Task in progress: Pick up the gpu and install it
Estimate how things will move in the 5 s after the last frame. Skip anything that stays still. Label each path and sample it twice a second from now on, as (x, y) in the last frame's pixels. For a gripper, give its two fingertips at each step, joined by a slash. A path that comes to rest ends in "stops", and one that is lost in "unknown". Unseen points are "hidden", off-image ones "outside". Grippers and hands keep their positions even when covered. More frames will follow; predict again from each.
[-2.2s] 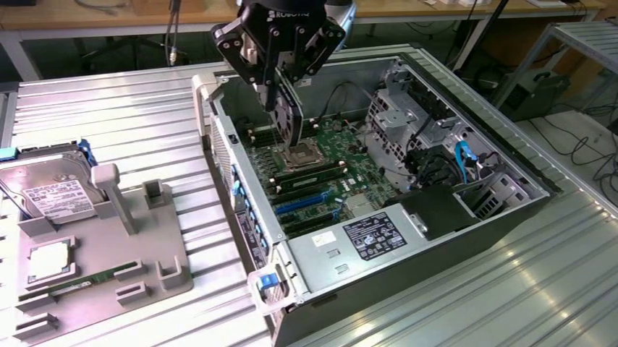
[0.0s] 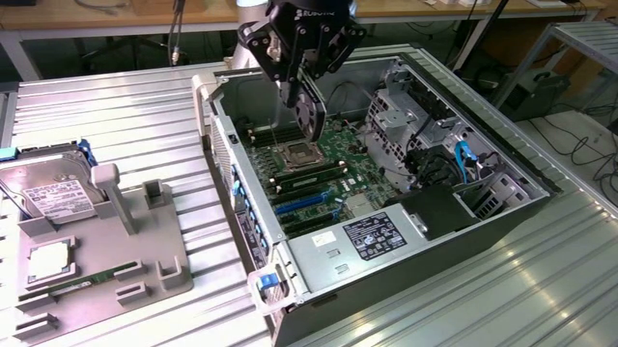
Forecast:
graphics card with black fan: (298, 97) (303, 96) (308, 95) (313, 94) (317, 94) (322, 93) (326, 93) (332, 92) (336, 91) (340, 90) (344, 90)
gripper: (303, 100)/(290, 103) (308, 99)/(295, 102) (312, 99)/(299, 101) (317, 98)/(304, 100) (321, 97)/(308, 100) (325, 97)/(313, 99) (330, 96)/(317, 98) (335, 95)/(322, 97) (339, 95)/(327, 97) (343, 94)/(330, 96) (346, 93)/(334, 96)

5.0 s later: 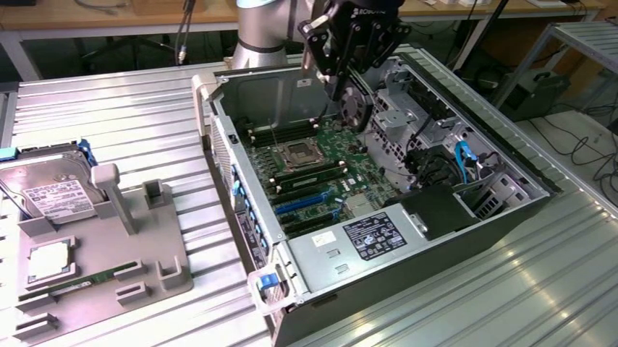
graphics card with black fan: (344, 90) (349, 89) (353, 88) (358, 87) (364, 86) (368, 85) (372, 85) stops
gripper: (346, 93)/(334, 96) (353, 92)/(341, 95) (357, 92)/(345, 94) (361, 91)/(349, 93) (365, 91)/(354, 93) (370, 90)/(359, 92) (375, 89)/(364, 91) stops

